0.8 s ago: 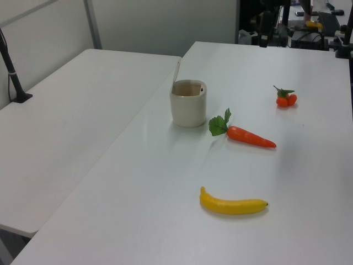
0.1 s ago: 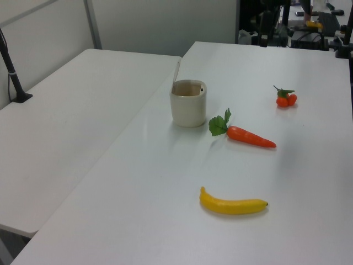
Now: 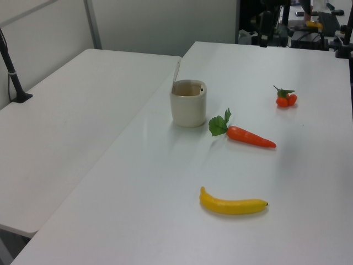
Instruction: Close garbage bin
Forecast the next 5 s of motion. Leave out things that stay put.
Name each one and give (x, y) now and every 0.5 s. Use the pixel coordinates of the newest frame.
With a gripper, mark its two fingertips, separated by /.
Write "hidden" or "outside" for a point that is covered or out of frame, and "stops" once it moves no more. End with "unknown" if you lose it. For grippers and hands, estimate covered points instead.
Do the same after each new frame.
cream garbage bin lid: (176, 74) (176, 74) (176, 74) (176, 74) (176, 74) (176, 74) (176, 74) (176, 74) (176, 74) (179, 77) (183, 81)
gripper: (268, 40)/(263, 47) (267, 44)/(265, 47) (265, 46)/(265, 46) (253, 42)/(253, 43) (226, 39)/(226, 39) (203, 34)/(203, 34) (182, 37)/(182, 37) (171, 54)/(171, 54) (171, 58)/(170, 58) (177, 67)/(176, 67) (189, 71)/(189, 71)

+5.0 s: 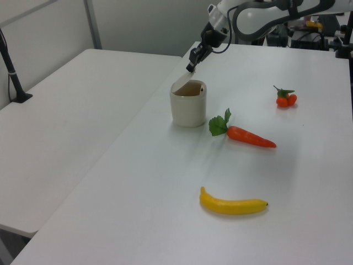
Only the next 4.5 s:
cream garbage bin lid: (183, 81) (187, 86) (188, 88) stops
gripper: (189, 70)/(189, 70) (195, 81)/(195, 81) (197, 87)/(197, 87) (197, 87)/(197, 87) (201, 81)/(200, 81) (230, 60)/(226, 62) (264, 36)/(253, 41) (276, 31)/(266, 36) (264, 36)/(257, 42) (268, 33)/(262, 40)

